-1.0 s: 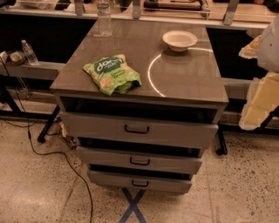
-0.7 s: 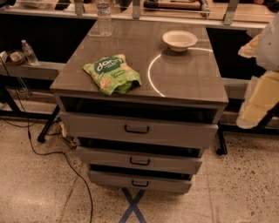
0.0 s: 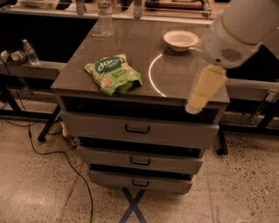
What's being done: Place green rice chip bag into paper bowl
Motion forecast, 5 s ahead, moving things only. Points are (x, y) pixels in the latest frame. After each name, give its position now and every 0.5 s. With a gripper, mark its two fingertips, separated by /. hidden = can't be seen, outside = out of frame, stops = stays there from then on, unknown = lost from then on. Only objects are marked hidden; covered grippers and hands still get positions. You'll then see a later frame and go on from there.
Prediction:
green rice chip bag: (113, 74) (113, 74) (113, 74) (113, 74) (115, 72) (118, 68) (121, 64) (122, 59) (124, 53) (136, 38) (147, 24)
robot gripper: (192, 110)/(191, 47) (147, 95)/(152, 37) (116, 90)/(125, 38) (113, 93)/(123, 47) (115, 90)/(124, 53) (119, 84)/(126, 56) (124, 78)/(128, 59) (125, 72)/(129, 52) (126, 65)/(130, 45) (138, 51)/(142, 31) (151, 37)/(154, 16)

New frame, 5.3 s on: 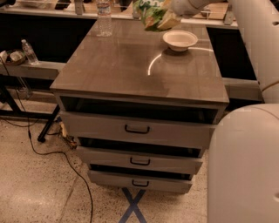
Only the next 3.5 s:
green rice chip bag: (155, 14) (172, 11) (180, 14) (183, 20) (183, 29) stops
robot gripper: (159, 27)/(163, 7) (175, 25)/(178, 6) (181, 28)/(185, 10) (183, 34)/(186, 17) (184, 37)/(187, 18) (186, 46)/(190, 10) (191, 42)/(193, 15) (208, 27)/(208, 15)

